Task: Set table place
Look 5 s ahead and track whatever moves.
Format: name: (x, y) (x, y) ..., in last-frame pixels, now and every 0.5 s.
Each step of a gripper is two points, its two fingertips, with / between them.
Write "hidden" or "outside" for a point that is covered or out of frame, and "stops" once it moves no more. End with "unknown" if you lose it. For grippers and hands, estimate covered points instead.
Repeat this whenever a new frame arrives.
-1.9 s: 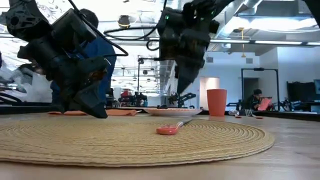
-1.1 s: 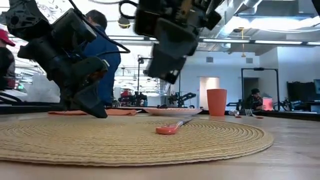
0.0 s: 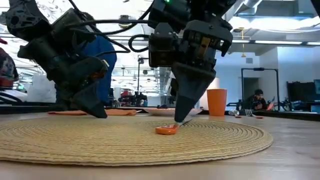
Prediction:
knife with orange handle: (172, 127) (176, 128) (195, 129) (209, 130) (218, 131) (223, 132) stops
round woven placemat: (131, 141) (131, 141) (131, 141) (132, 142) (136, 146) (139, 148) stops
orange cup: (217, 102) (217, 102) (217, 102) (217, 102) (217, 102) (217, 102) (217, 102) (215, 102) (207, 102) (209, 102) (210, 102)
left gripper: (104, 118)/(107, 116) (104, 118)/(107, 116) (104, 118)/(107, 116) (109, 112)/(112, 109) (134, 77)/(136, 74) (142, 49)/(144, 47) (126, 57)/(129, 54) (120, 62)/(123, 60) (117, 63)/(120, 61) (115, 64)/(118, 62) (114, 65)/(117, 63)
right gripper: (177, 122)/(180, 123) (169, 119)/(173, 120) (174, 122)/(178, 123) (169, 102)/(173, 103) (206, 97)/(209, 97) (240, 90)/(243, 89) (234, 95)/(239, 96) (226, 98)/(229, 98) (214, 93)/(217, 93) (233, 90)/(238, 90) (237, 106)/(242, 106)

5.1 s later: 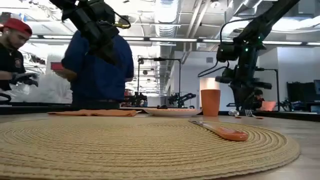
spoon with orange handle: (234, 114) (235, 114) (236, 114) (237, 114) (237, 114) (237, 114) (236, 115) (234, 115) (268, 118) (283, 120) (283, 120)
right gripper: (237, 110)/(242, 109) (237, 115)/(240, 114) (242, 114)/(246, 114) (245, 112)/(249, 112) (243, 113)/(247, 113) (241, 115)/(245, 115) (238, 116)/(242, 116) (236, 118)/(239, 118) (275, 123)/(279, 123) (287, 109)/(291, 109) (287, 108)/(301, 107)

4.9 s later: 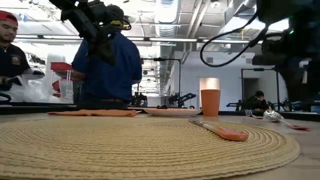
knife with orange handle: (223, 132) (223, 132) (223, 132) (223, 132) (223, 132) (223, 132) (221, 131) (215, 131) stops
round woven placemat: (139, 148) (139, 148) (139, 148) (139, 148) (139, 148) (139, 148) (137, 148) (134, 147) stops
spoon with orange handle: (283, 120) (283, 120) (287, 122) (287, 116) (271, 110) (249, 116) (241, 119) (229, 125) (226, 125) stops
left gripper: (112, 66)/(115, 64) (109, 66)/(111, 64) (106, 69)/(110, 67) (106, 69)/(110, 67) (104, 72)/(107, 70) (100, 77)/(103, 75) (99, 78)/(102, 76) (100, 78)/(103, 76) (102, 78)/(105, 76) (105, 77)/(108, 74) (103, 83)/(107, 80)
right gripper: (292, 105)/(305, 103) (266, 123)/(287, 123) (278, 123)/(287, 123) (270, 120)/(275, 120) (245, 114)/(250, 115) (219, 119)/(224, 120) (216, 120)/(221, 121) (211, 124)/(217, 125) (212, 114)/(224, 114) (247, 77)/(256, 76) (257, 66)/(265, 64)

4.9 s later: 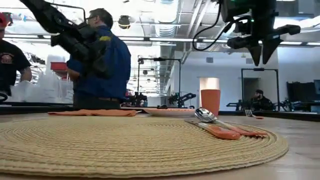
orange cloth napkin: (95, 112) (95, 112) (95, 112) (95, 112) (95, 112) (95, 112) (95, 112) (95, 112) (95, 112) (99, 110) (107, 108)
left gripper: (107, 79)/(110, 76) (89, 99)/(94, 96) (82, 106)/(89, 103) (80, 104)/(88, 103) (81, 109)/(88, 107) (80, 109)/(88, 108) (80, 110)/(87, 109) (80, 111)/(85, 110) (82, 109)/(84, 109) (89, 100)/(92, 100) (112, 97)/(114, 96)
right gripper: (257, 66)/(265, 64) (258, 66)/(266, 64) (259, 66)/(266, 64) (258, 66)/(265, 64) (258, 66)/(264, 64) (257, 67)/(263, 65) (257, 68)/(262, 66) (257, 68)/(262, 66) (256, 68)/(261, 66) (256, 69)/(260, 66) (254, 69)/(258, 66)

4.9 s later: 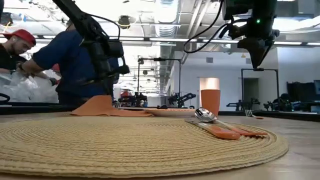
orange cloth napkin: (106, 109) (111, 107) (117, 106) (120, 103) (125, 106) (127, 108) (125, 110) stops
left gripper: (110, 97)/(112, 96) (120, 97)/(123, 96) (131, 97)/(133, 96) (138, 96)/(140, 95) (145, 102)/(148, 101) (144, 99)/(146, 98) (135, 103)/(138, 103) (140, 106)/(143, 105) (144, 107)/(148, 106) (136, 106)/(143, 107) (121, 106)/(128, 105)

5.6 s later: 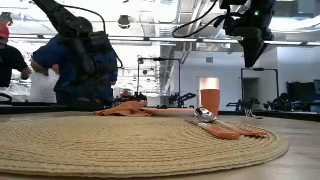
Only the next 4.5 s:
orange cloth napkin: (125, 109) (125, 109) (126, 109) (128, 109) (129, 107) (131, 106) (133, 108) (134, 110) stops
left gripper: (103, 106)/(110, 104) (90, 114)/(99, 112) (96, 112)/(101, 111) (108, 107)/(111, 106) (121, 100)/(123, 99) (133, 94)/(136, 92) (137, 99)/(142, 96) (135, 99)/(141, 95) (119, 98)/(127, 95) (103, 106)/(112, 103)
right gripper: (247, 68)/(251, 67) (246, 68)/(251, 67) (246, 68)/(251, 67) (246, 68)/(250, 67) (245, 68)/(250, 67) (245, 68)/(249, 67) (244, 68)/(248, 67) (242, 68)/(248, 67) (239, 67)/(246, 67) (236, 66)/(243, 66)

